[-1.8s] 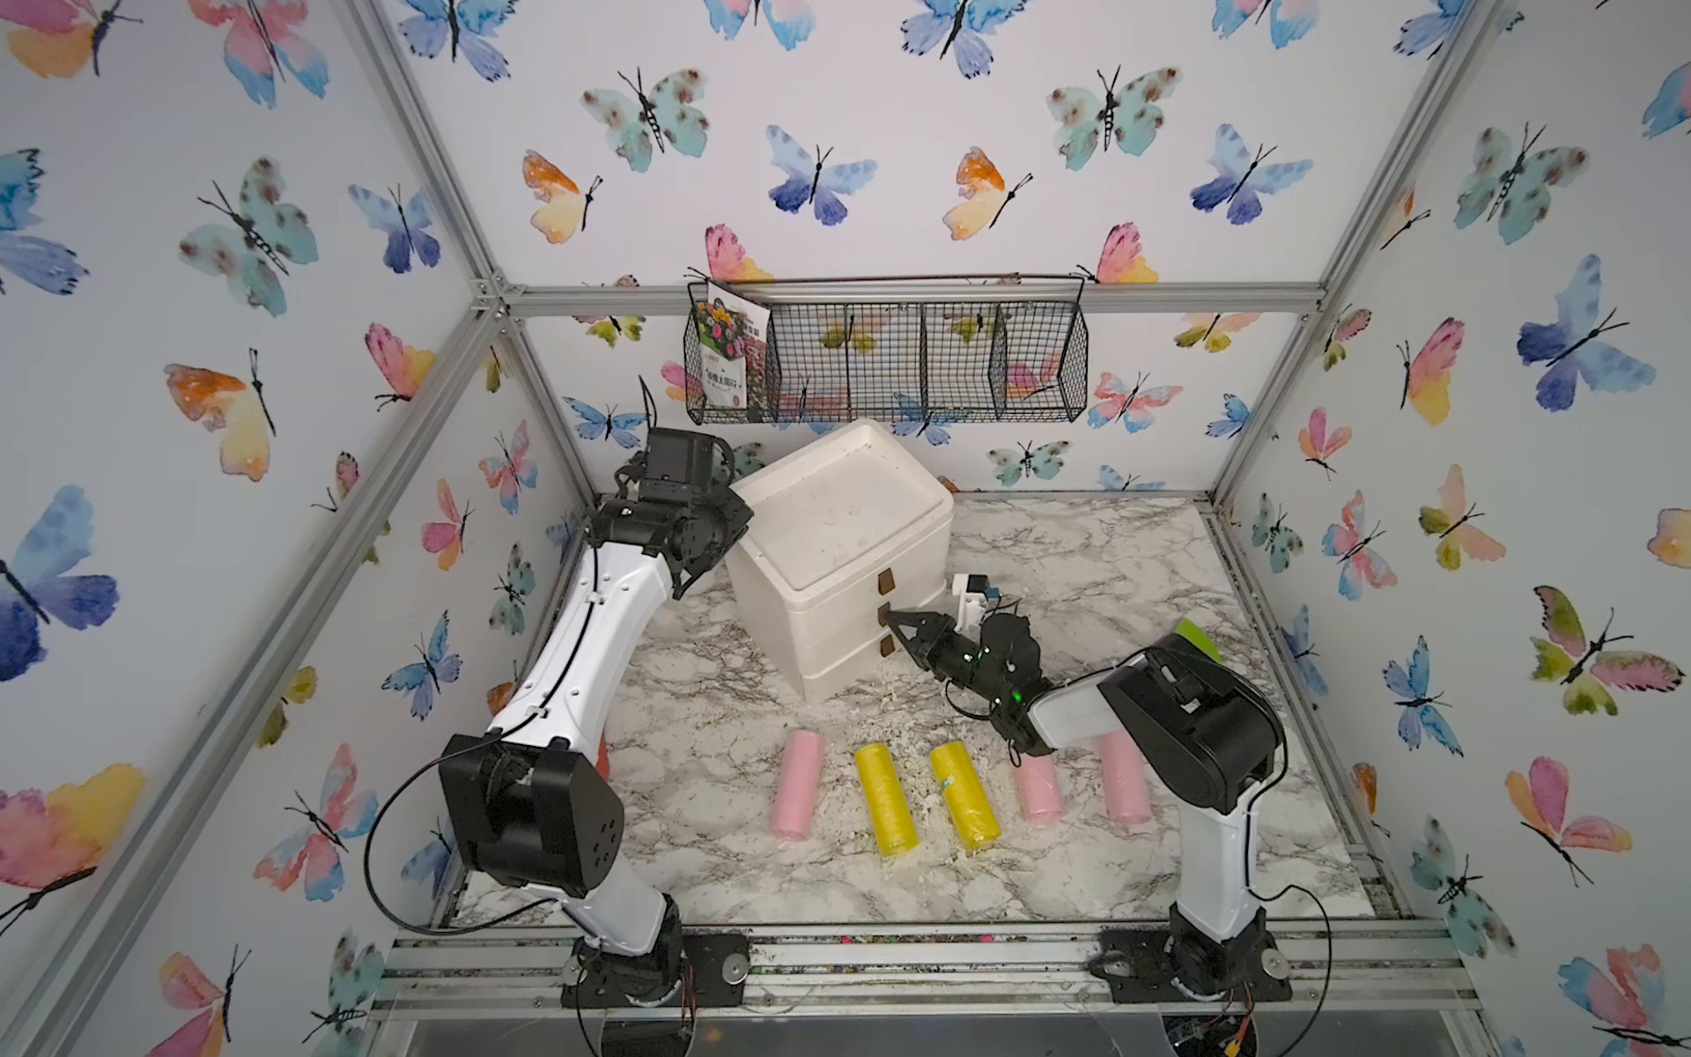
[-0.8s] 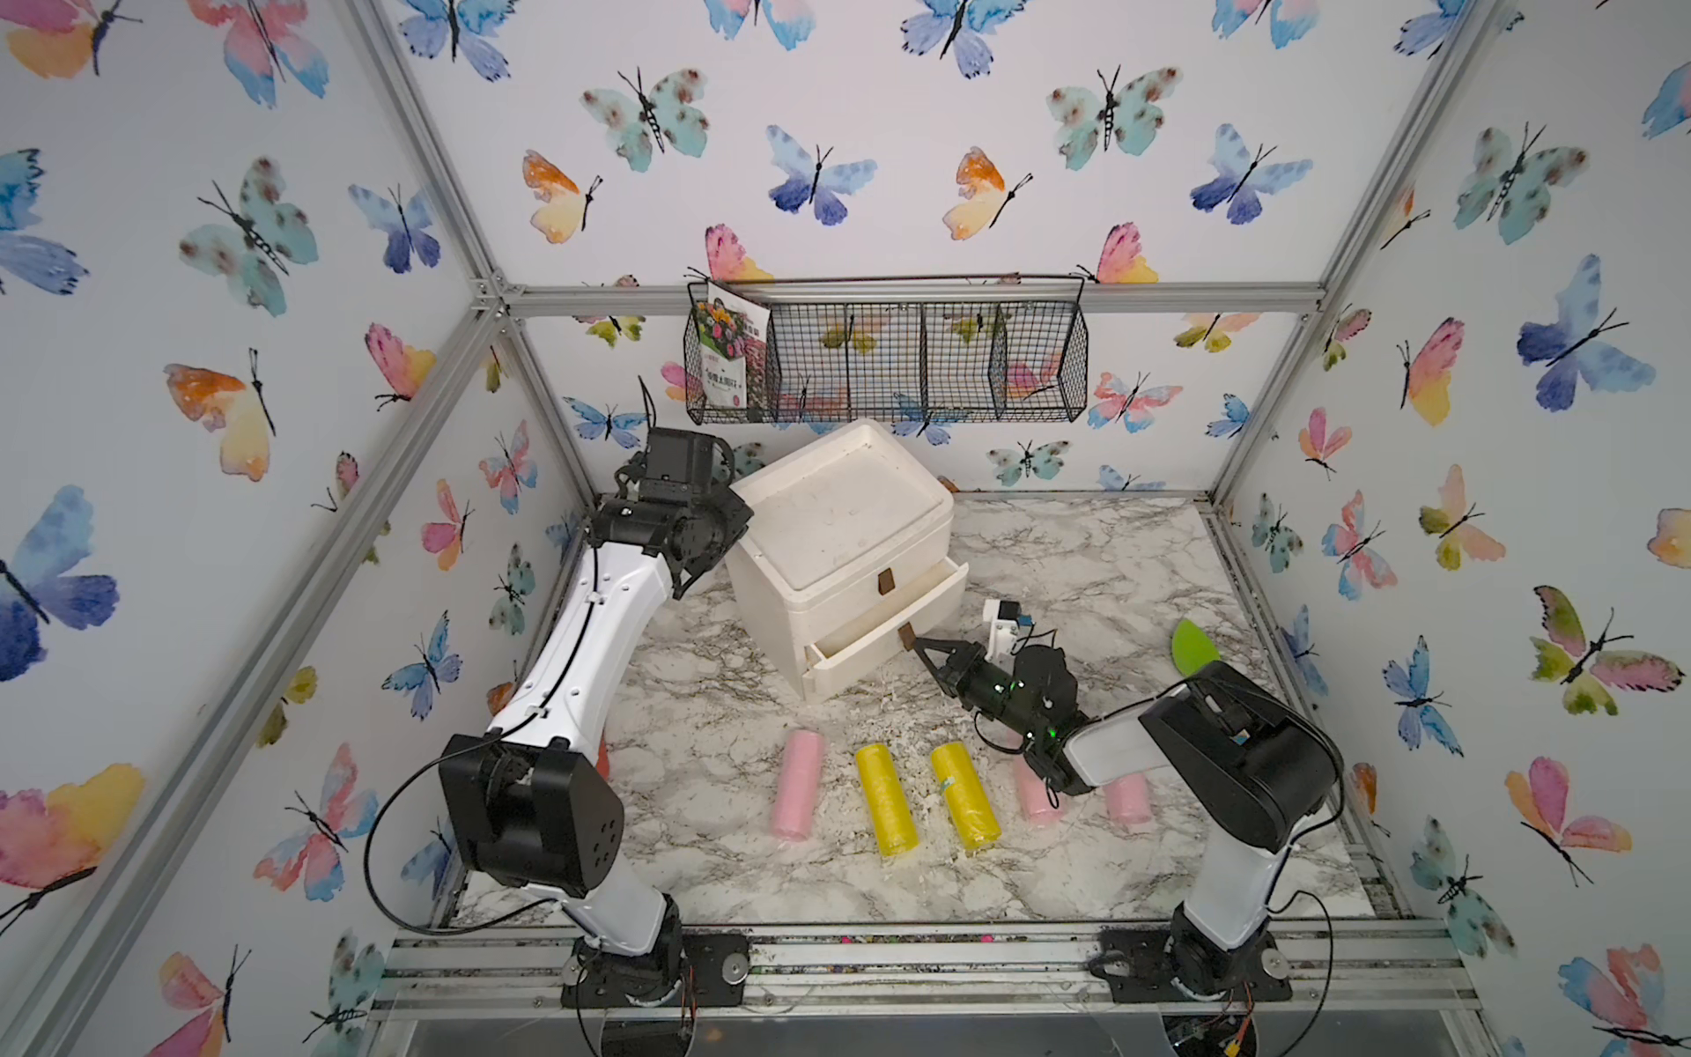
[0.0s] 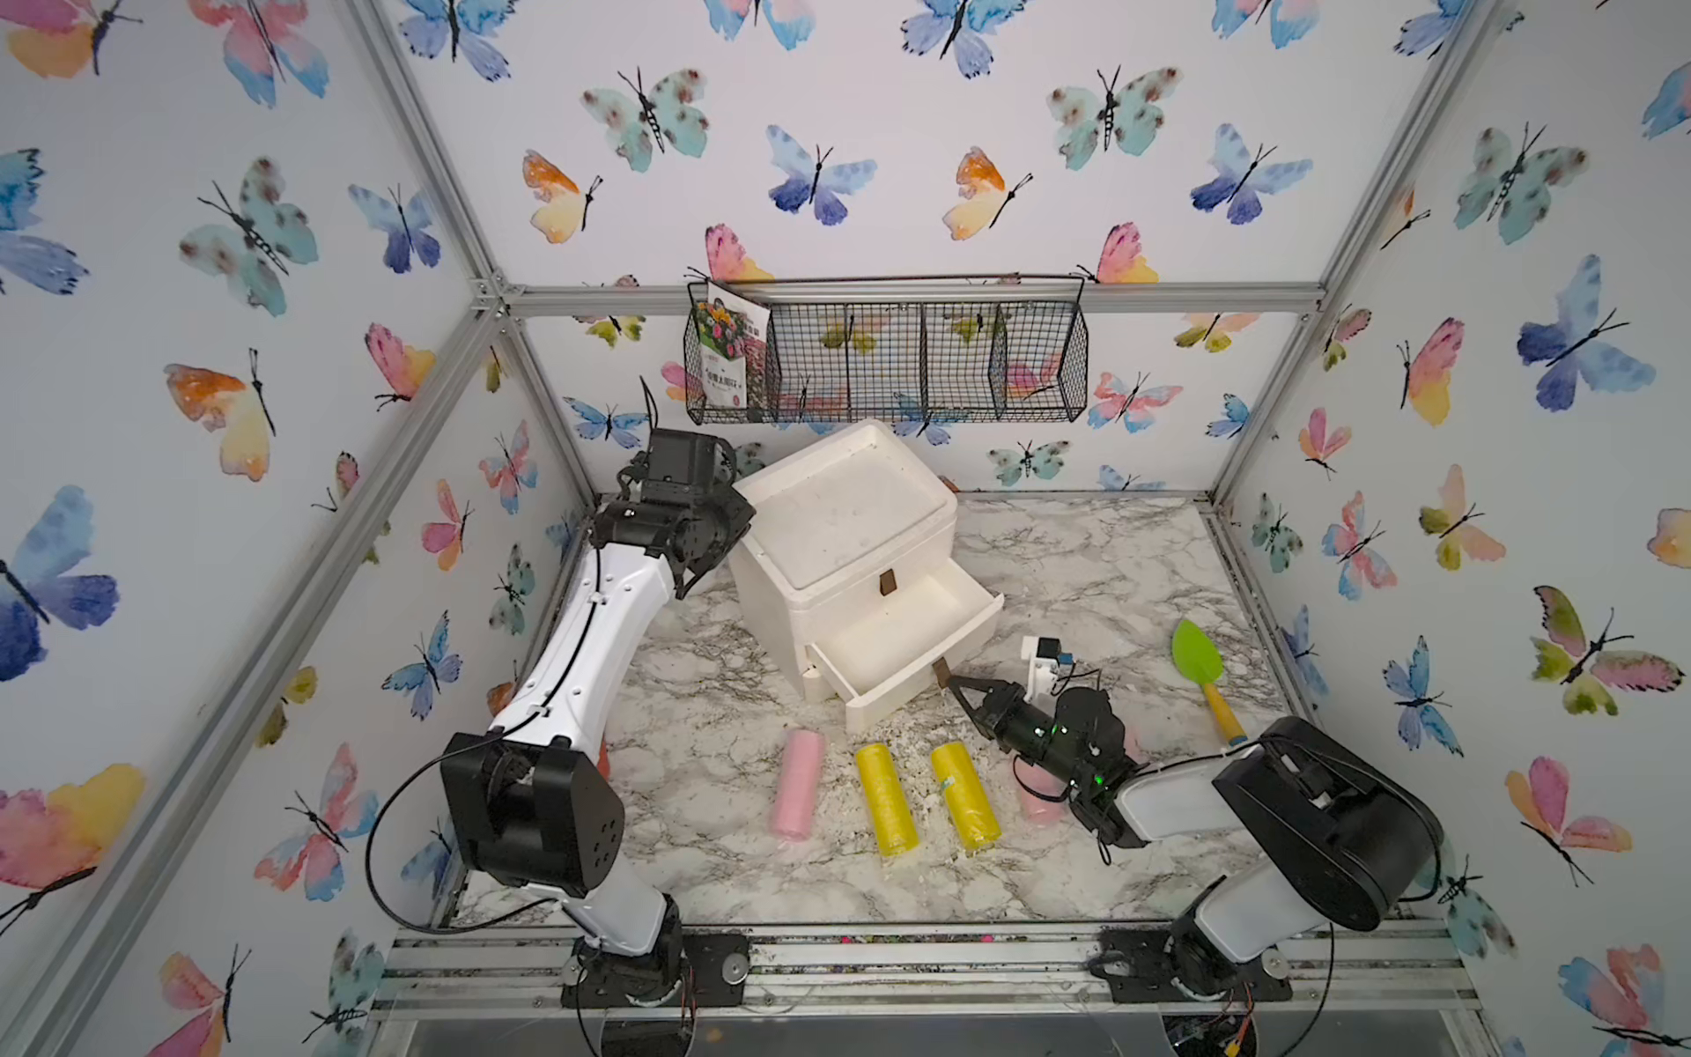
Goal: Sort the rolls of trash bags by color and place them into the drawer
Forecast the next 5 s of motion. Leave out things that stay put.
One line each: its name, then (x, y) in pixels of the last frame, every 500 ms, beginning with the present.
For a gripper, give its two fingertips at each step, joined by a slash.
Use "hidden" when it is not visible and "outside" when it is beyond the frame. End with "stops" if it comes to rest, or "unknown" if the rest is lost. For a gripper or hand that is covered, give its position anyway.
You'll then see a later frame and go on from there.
pink trash bag roll: (1036, 774) (1036, 774) (1036, 774) (1036, 774) (1036, 774) (1038, 772) (1032, 745) (996, 673) (962, 618) (926, 608) (894, 609)
right gripper: (946, 676)/(948, 684) (945, 698)/(951, 710) (953, 716)/(963, 735) (988, 710)/(990, 748) (1010, 728)/(1017, 768) (1017, 744)/(1042, 765) (1012, 732)/(1044, 743) (978, 660)/(1008, 679) (950, 600)/(973, 631) (931, 585)/(948, 624) (929, 584)/(948, 628)

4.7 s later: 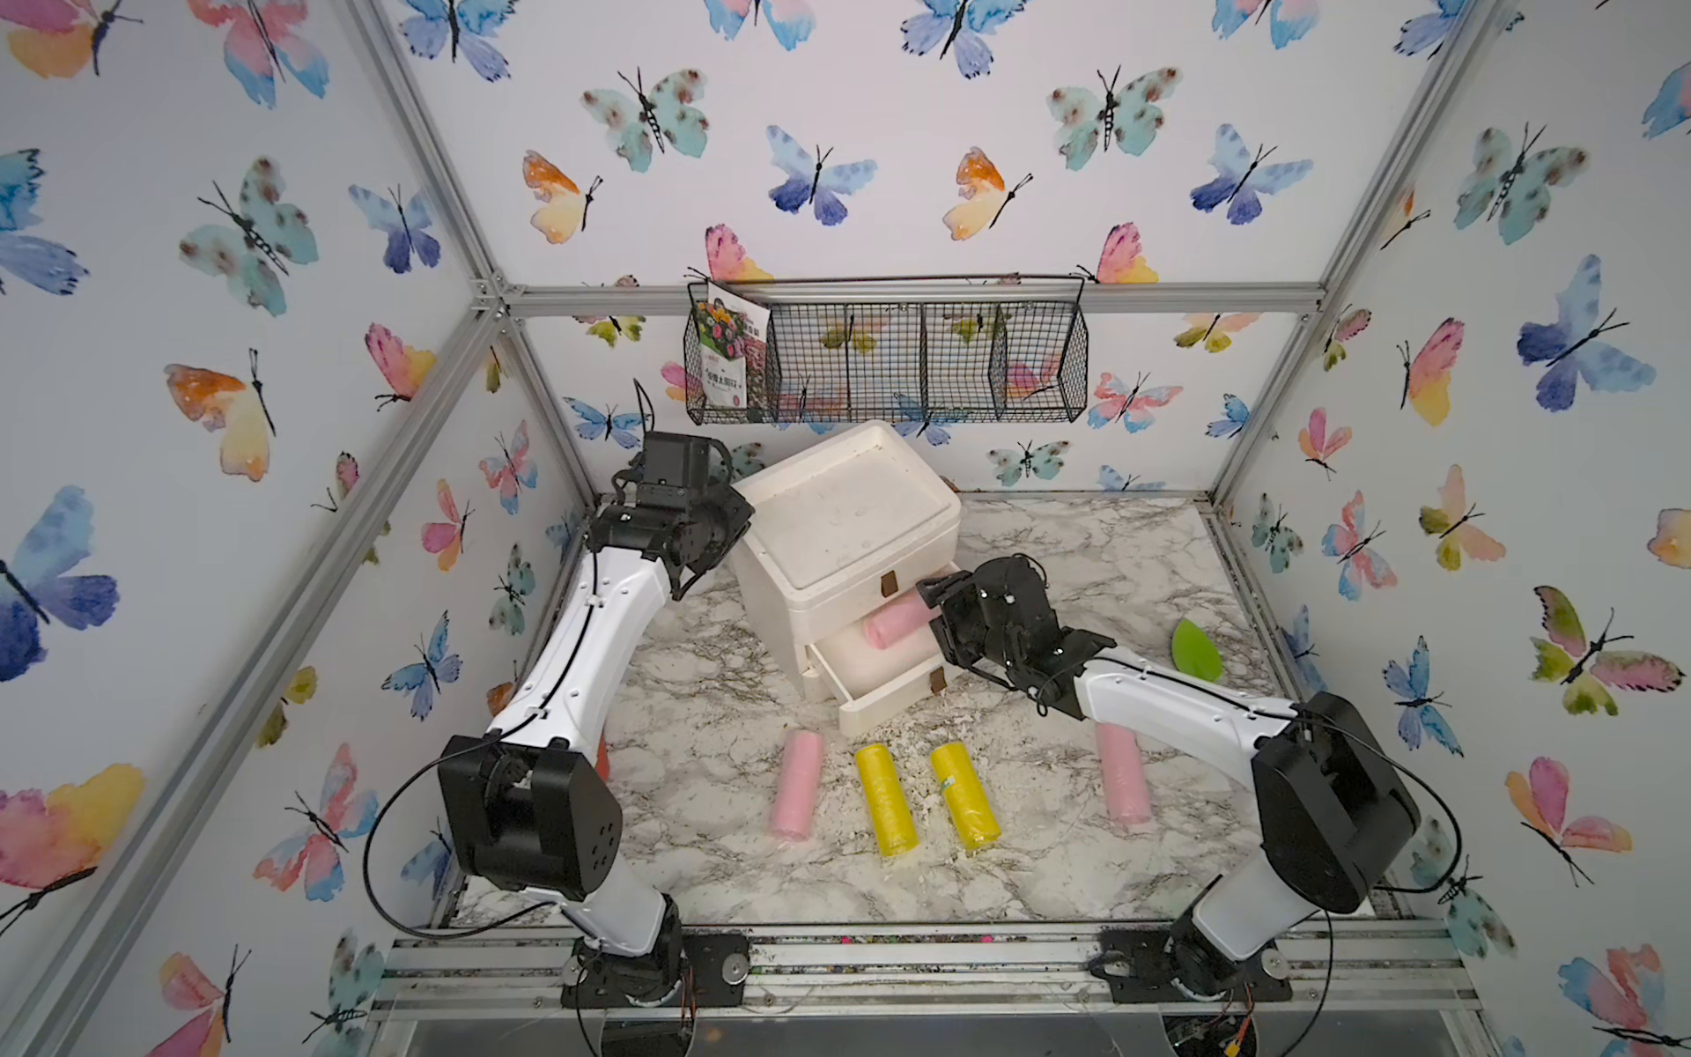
pink trash bag roll: (1123, 774) (1123, 774) (1123, 774) (1123, 774) (1123, 774) (1112, 772) (1107, 768) (1076, 689) (987, 612) (947, 597) (930, 609)
right gripper: (919, 587)/(935, 626) (938, 581)/(959, 629) (1020, 611)/(1036, 645) (1051, 681)/(1087, 703) (1081, 751)/(1138, 762) (1085, 759)/(1130, 766) (1088, 757)/(1126, 763) (1056, 678)/(1091, 691) (970, 600)/(1004, 623) (934, 579)/(964, 617) (922, 592)/(946, 631)

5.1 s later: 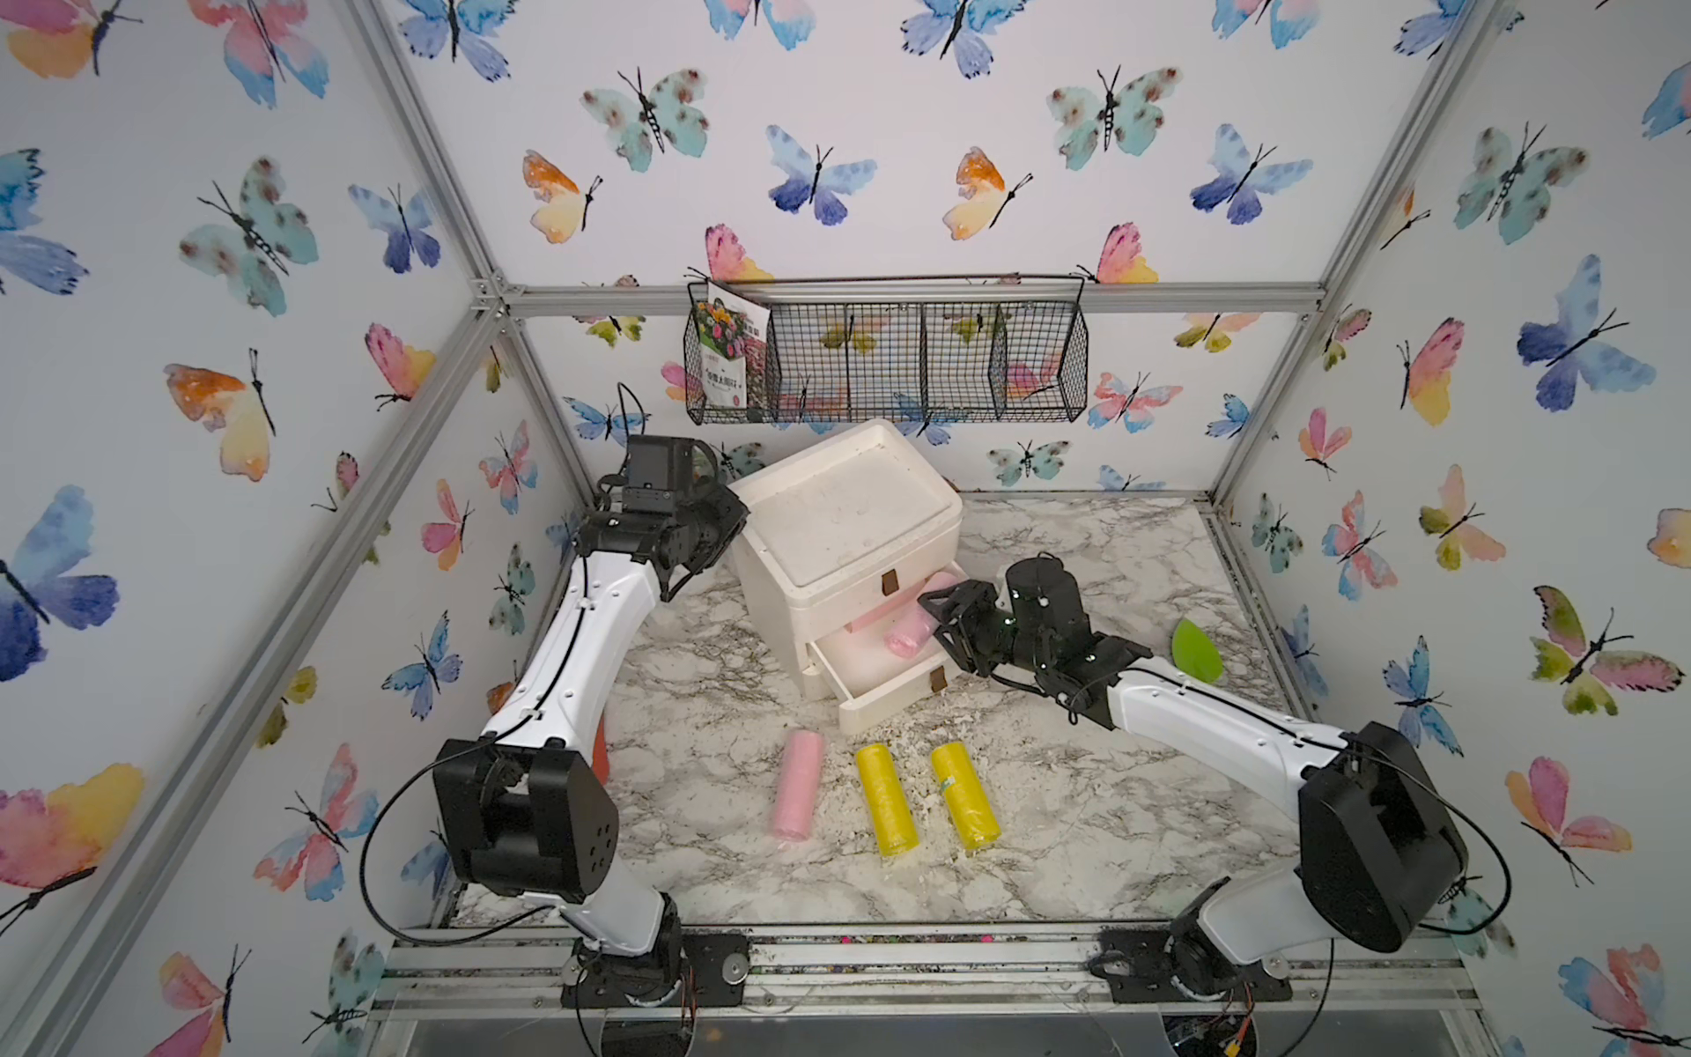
pink trash bag roll: (925, 613) (886, 633) stops
pink trash bag roll: (798, 785) (798, 785) (798, 785) (798, 785) (798, 785) (798, 785) (801, 785) (841, 725) (882, 664) (915, 620) (911, 637)
right gripper: (919, 597)/(941, 634) (887, 610)/(907, 645) (819, 694)/(849, 721) (777, 784)/(819, 801) (769, 783)/(817, 795) (766, 782)/(817, 790) (779, 782)/(819, 787) (821, 716)/(857, 733) (862, 650)/(895, 678) (898, 601)/(927, 639) (908, 614)/(935, 657)

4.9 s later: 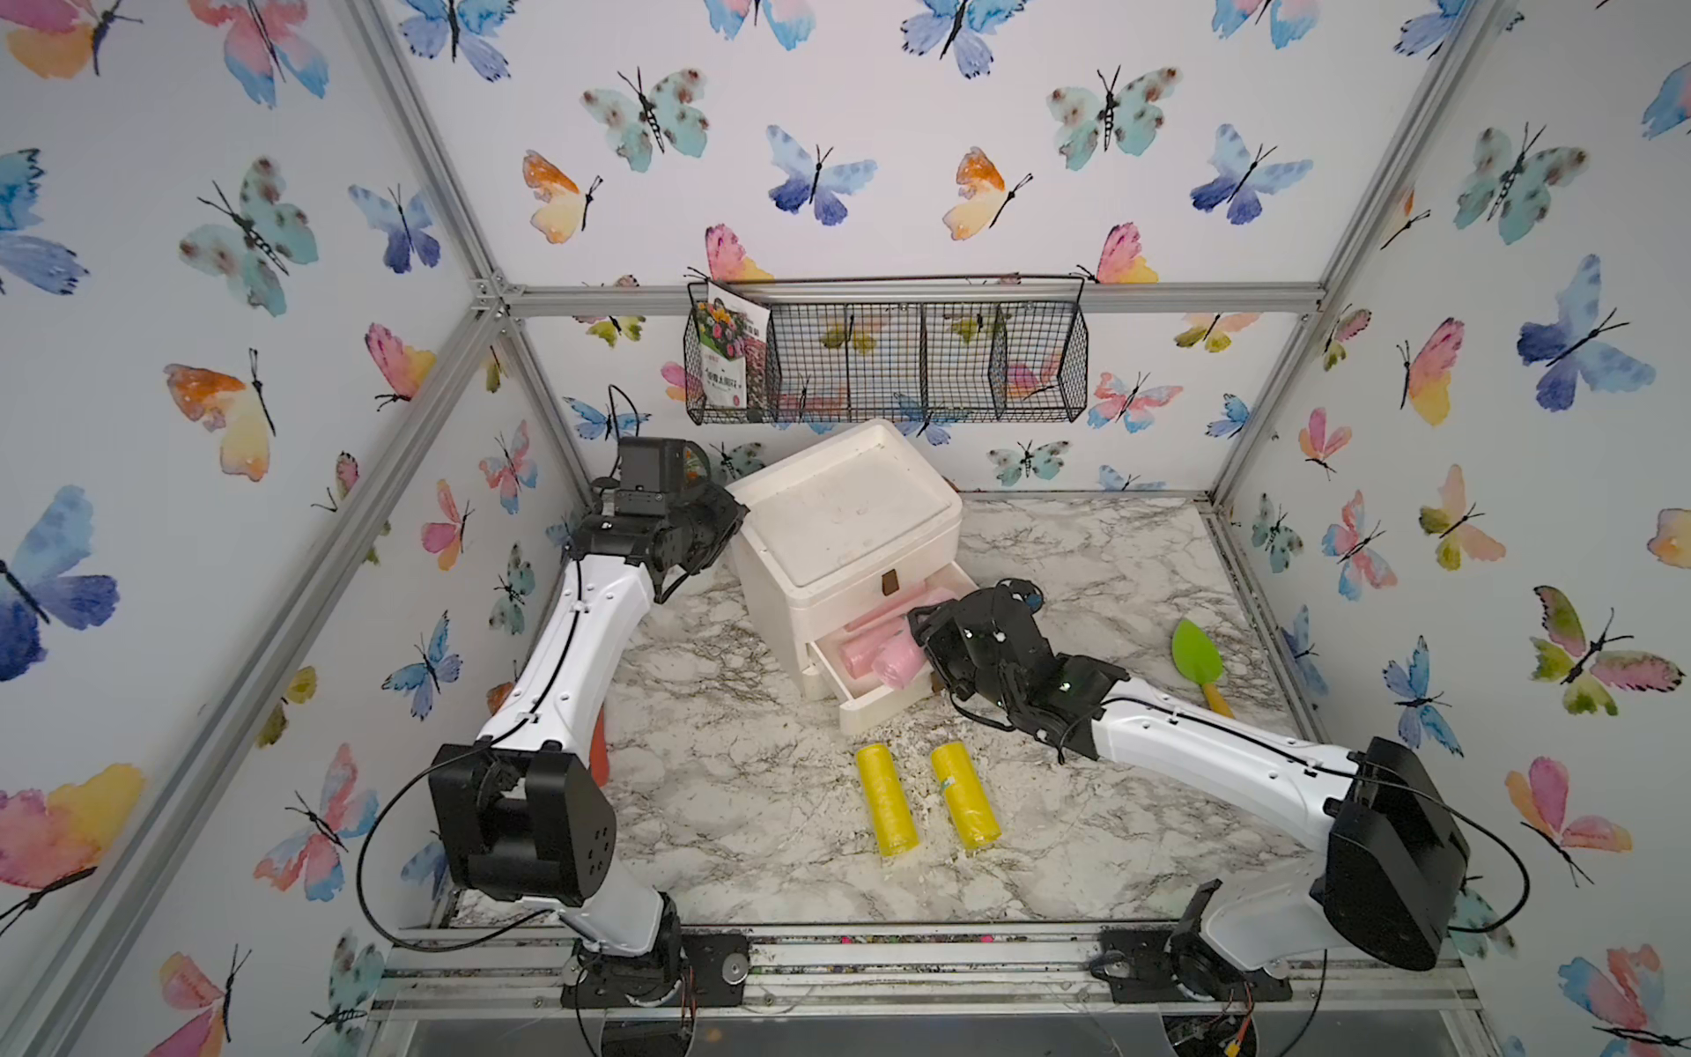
white middle drawer: (898, 642) (898, 642) (898, 642) (897, 642) (896, 642) (896, 642) (895, 641) (891, 637) (881, 629) (866, 616) (859, 605)
pink trash bag roll: (917, 639) (888, 629) (888, 632) (887, 632) (885, 632) (885, 632) (884, 629) (880, 624) (870, 617) (859, 610) hidden
right gripper: (909, 616)/(935, 658) (906, 605)/(933, 655) (935, 627)/(953, 668) (971, 653)/(976, 683) (974, 670)/(974, 696) (960, 680)/(961, 700) (940, 671)/(942, 688) (927, 665)/(930, 681) (914, 658)/(916, 675) (888, 641)/(890, 660) (860, 620)/(868, 642)

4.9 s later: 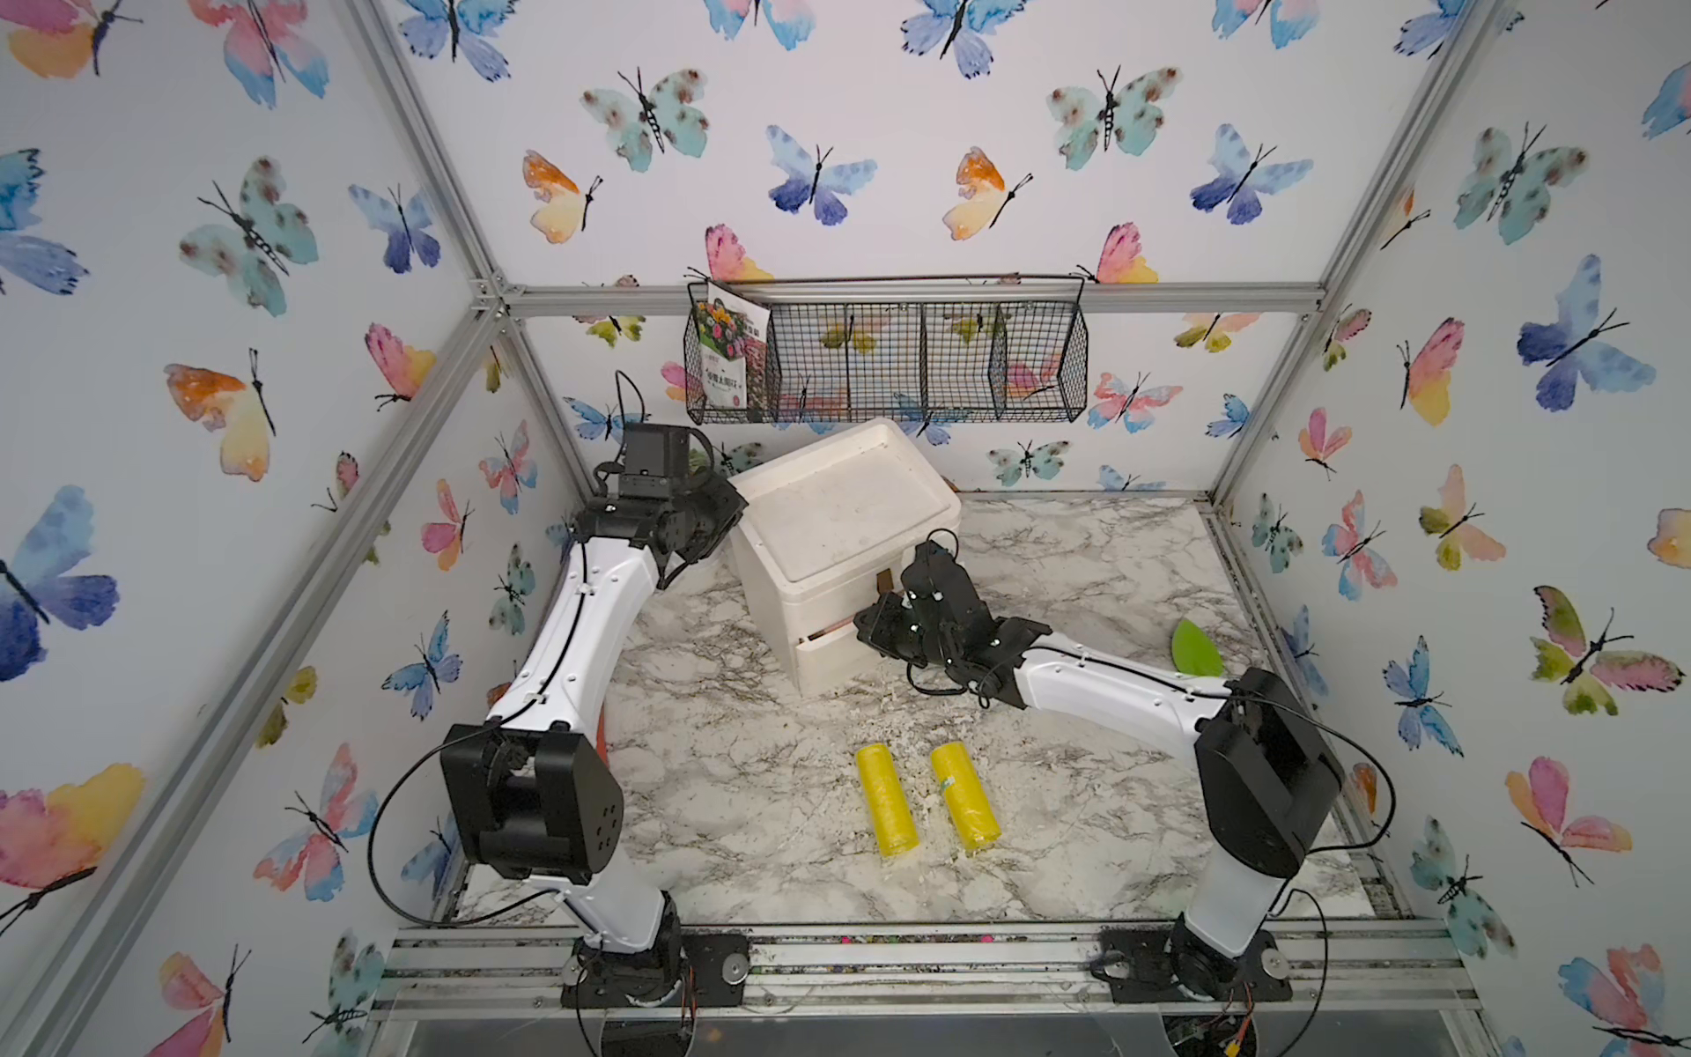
right gripper: (856, 618)/(864, 639) (875, 629)/(883, 653) (872, 637)/(875, 661) (861, 632)/(861, 653) (869, 640)/(870, 662) (884, 645)/(892, 669) (894, 645)/(902, 669) (889, 653)/(902, 677) (886, 645)/(897, 666) stops

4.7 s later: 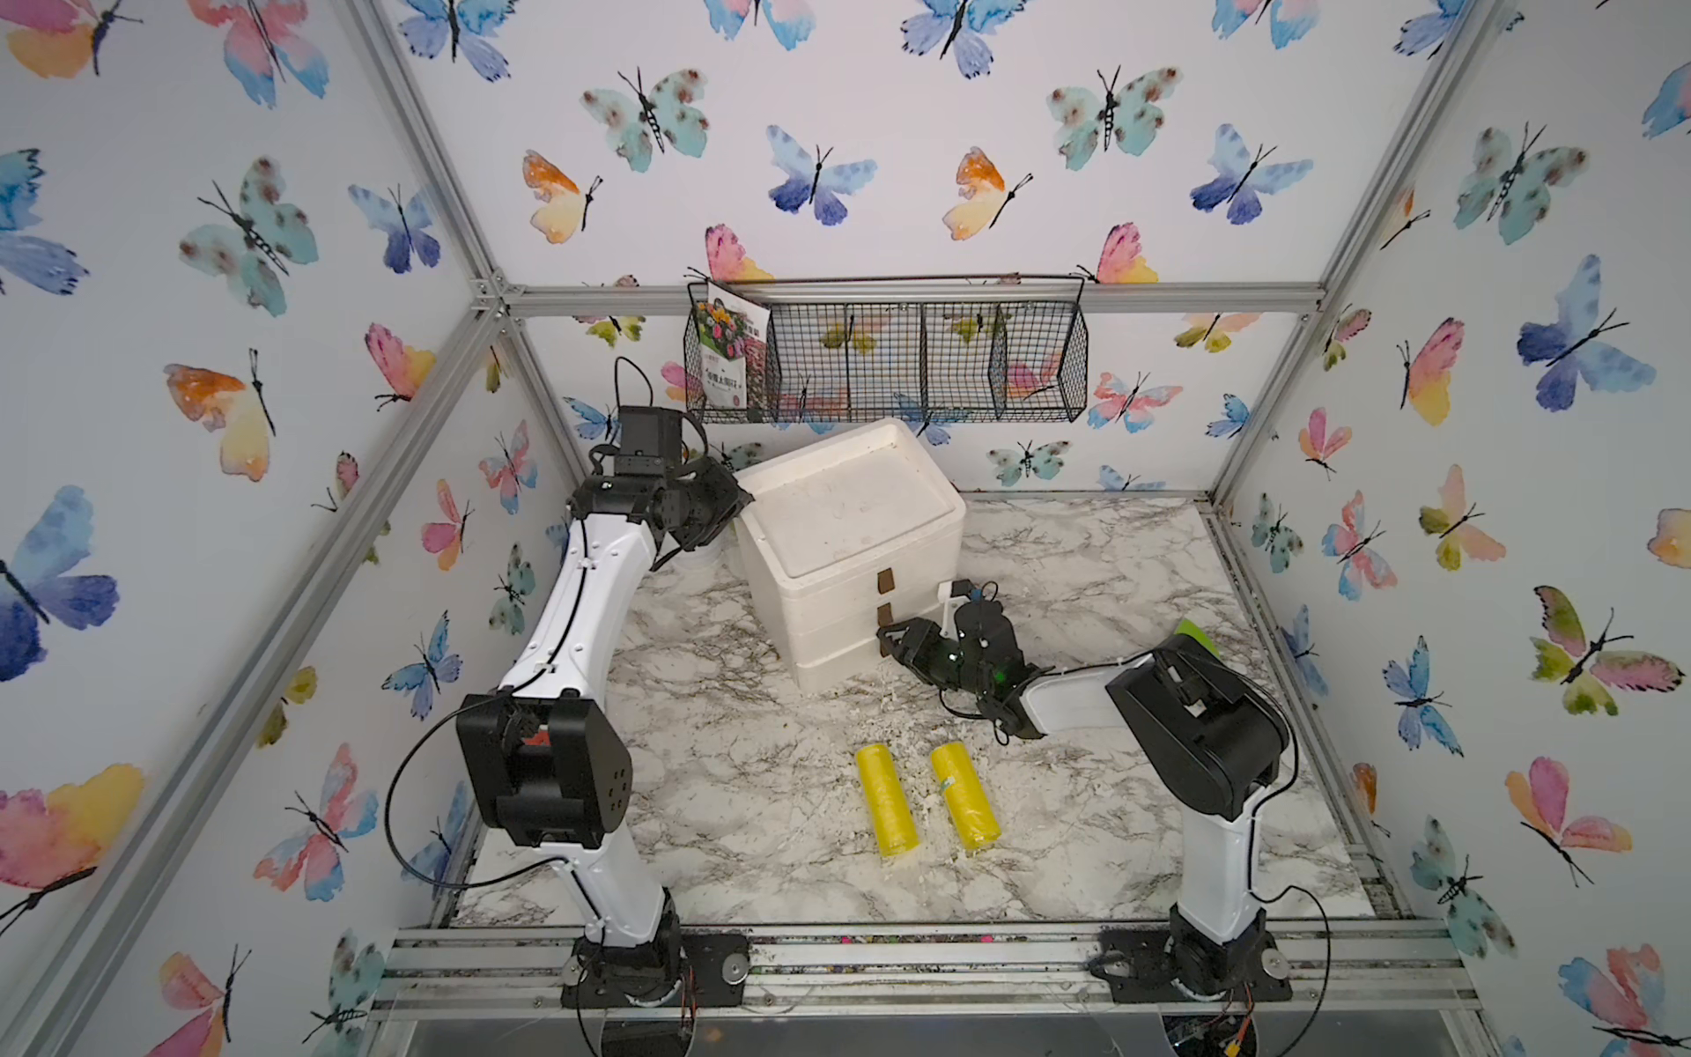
white bottom drawer: (859, 629) (859, 629) (859, 629) (859, 629) (858, 627) (856, 624) (856, 624) (861, 629) (880, 649) (894, 663) (896, 663)
right gripper: (883, 629)/(893, 653) (886, 633)/(896, 657) (890, 637)/(899, 661) (892, 638)/(900, 661) (886, 634)/(893, 654) (882, 634)/(886, 649) (880, 634)/(883, 645) (888, 642)/(890, 650) (907, 673)/(909, 681) (916, 685)/(923, 702) (930, 692)/(941, 725)

